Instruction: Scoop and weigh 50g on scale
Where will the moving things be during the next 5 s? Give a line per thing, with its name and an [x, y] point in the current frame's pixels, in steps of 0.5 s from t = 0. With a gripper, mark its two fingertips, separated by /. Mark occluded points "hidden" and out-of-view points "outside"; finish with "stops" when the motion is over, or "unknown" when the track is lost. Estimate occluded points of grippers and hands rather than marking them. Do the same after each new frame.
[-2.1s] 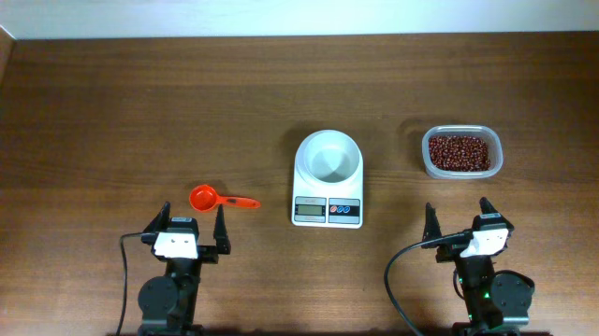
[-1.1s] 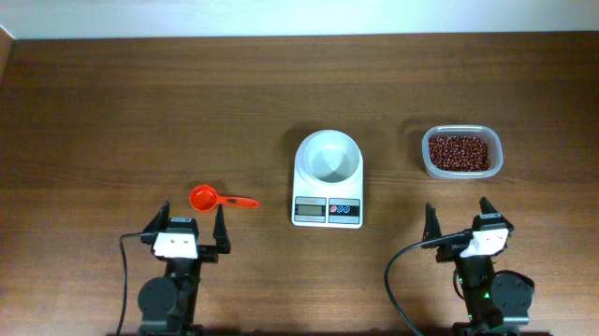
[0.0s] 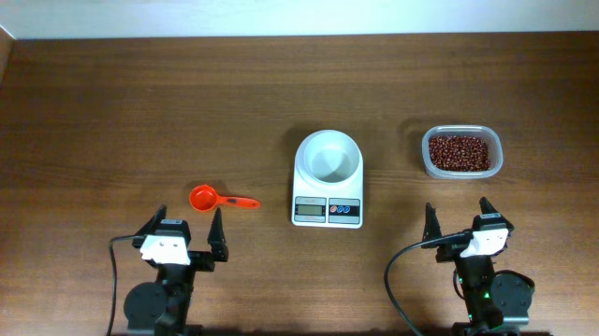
robot's left gripper: [166, 207]/[218, 210] [169, 198]/[221, 202] [181, 197]/[231, 203] [187, 202]/[234, 202] [189, 198]/[233, 187] [175, 222]/[194, 197] [197, 199]/[197, 199] [203, 203]/[203, 203] [206, 203]/[206, 203] [202, 197]/[202, 197] [197, 198]/[197, 198]
robot's right gripper: [430, 204]/[480, 199] [430, 204]/[480, 199] [430, 204]/[480, 199] [430, 204]/[480, 199] [430, 204]/[480, 199] [430, 204]/[480, 199] [430, 204]/[480, 199] [430, 204]/[480, 199] [430, 204]/[480, 199] [430, 204]/[480, 199] [409, 213]/[449, 201]

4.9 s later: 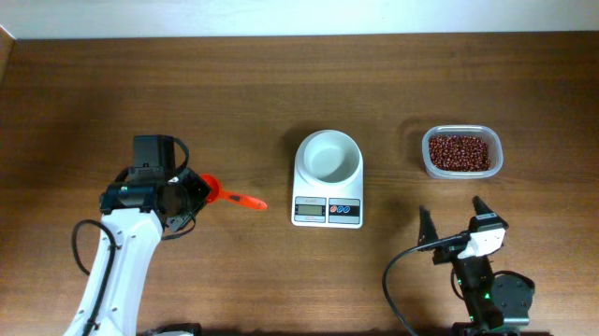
orange measuring scoop: [226, 193] [226, 194] [226, 197] [233, 207] [251, 211] [258, 215] [264, 219] [277, 223] [291, 227] [294, 230] [317, 232]
robot's left gripper: [197, 198]/[197, 198] [198, 200]/[198, 200] [198, 200]/[198, 200] [207, 215]/[207, 215] [224, 220]/[224, 220] [224, 223]/[224, 223] [239, 228]/[239, 228] [247, 229]/[247, 229] [264, 232]/[264, 232] [264, 233]/[264, 233] [222, 237]/[252, 202]
robot's right gripper: [424, 206]/[473, 198] [393, 228]/[410, 219] [377, 213]/[395, 226] [341, 245]/[347, 235] [312, 236]/[326, 222] [312, 231]/[326, 217] [299, 234]/[317, 225] [287, 237]/[302, 228] [291, 229]/[297, 228] [295, 228]/[295, 228] [313, 239]/[313, 239]

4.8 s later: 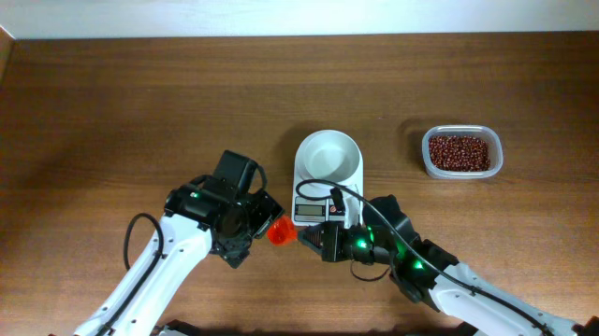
orange measuring scoop: [299, 234] [344, 230] [373, 210] [396, 192] [425, 177] [444, 169] [444, 169] [444, 169] [447, 167] [458, 157] [456, 153]
robot's left gripper: [247, 250]/[276, 214] [213, 232]/[247, 200] [257, 203]/[297, 211] [262, 192]/[302, 211] [318, 206]/[318, 206] [329, 203]/[329, 203] [331, 203]/[331, 203] [330, 206]/[330, 206] [322, 209]/[322, 209] [319, 204]/[319, 204] [331, 203]/[331, 203]
robot's right gripper: [300, 235]/[300, 235] [354, 233]/[354, 233] [382, 215]/[382, 215] [392, 206]/[392, 206] [449, 176]/[449, 176] [449, 176]/[449, 176] [449, 176]/[449, 176] [449, 176]/[449, 176] [449, 175]/[450, 175] [462, 161]/[462, 161] [460, 155]/[460, 155]

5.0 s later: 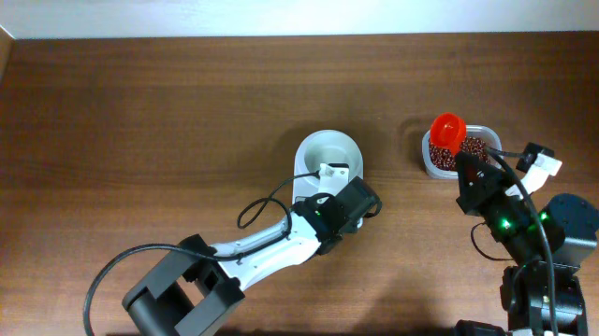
orange measuring scoop: [456, 153] [456, 153] [455, 153] [450, 153] [449, 153] [419, 177] [433, 191] [439, 194] [431, 200] [422, 206] [444, 203]
robot's left gripper: [331, 203]/[331, 203] [331, 205]/[331, 205] [330, 206]/[330, 206] [330, 212]/[330, 212] [263, 202]/[312, 210] [256, 182]/[292, 218] [246, 182]/[279, 222] [246, 182]/[280, 222] [235, 177]/[267, 220] stops
robot's right gripper: [460, 155]/[460, 155] [460, 155]/[460, 155] [459, 155]/[459, 155] [455, 156]/[455, 156] [454, 157]/[454, 157] [421, 181]/[421, 181] [441, 195]/[441, 195] [443, 196]/[443, 196] [443, 196]/[443, 196] [428, 208]/[428, 208] [438, 202]/[438, 202]

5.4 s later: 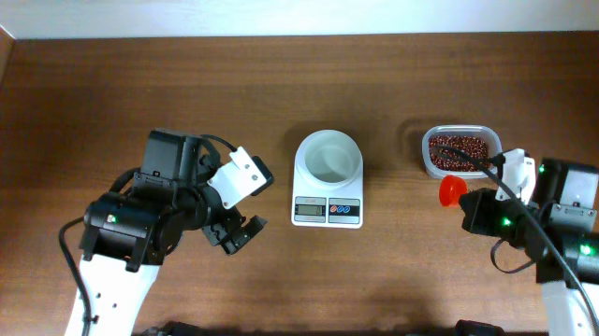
orange measuring scoop: [467, 199] [470, 187] [455, 186] [464, 183] [472, 181] [469, 177] [478, 168] [485, 158] [479, 152] [475, 153] [470, 155]
robot's right gripper: [463, 200]/[463, 200] [467, 187]/[467, 187] [446, 187]/[446, 187] [467, 186]/[468, 187] [468, 181]/[468, 181] [463, 173]/[464, 173] [470, 171]/[470, 171] [482, 160]/[483, 160] [484, 152]/[484, 152] [474, 160]/[475, 160] [459, 162]/[459, 162]

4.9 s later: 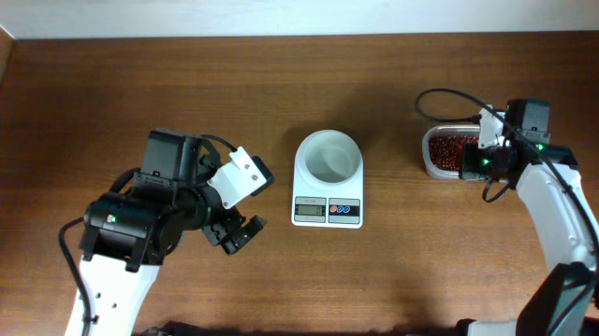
orange measuring scoop: [470, 154] [470, 160] [475, 161] [485, 161] [487, 156] [483, 149] [461, 144] [412, 148] [387, 151] [377, 151] [368, 152]
robot's right gripper: [465, 162]/[465, 162] [469, 163]/[469, 163] [466, 166]/[466, 166] [490, 164]/[490, 164] [488, 157]/[488, 158] [485, 151]/[486, 151] [472, 146]/[472, 146] [409, 151]/[409, 151] [395, 153]/[395, 153] [378, 150]/[378, 150] [364, 152]/[364, 152]

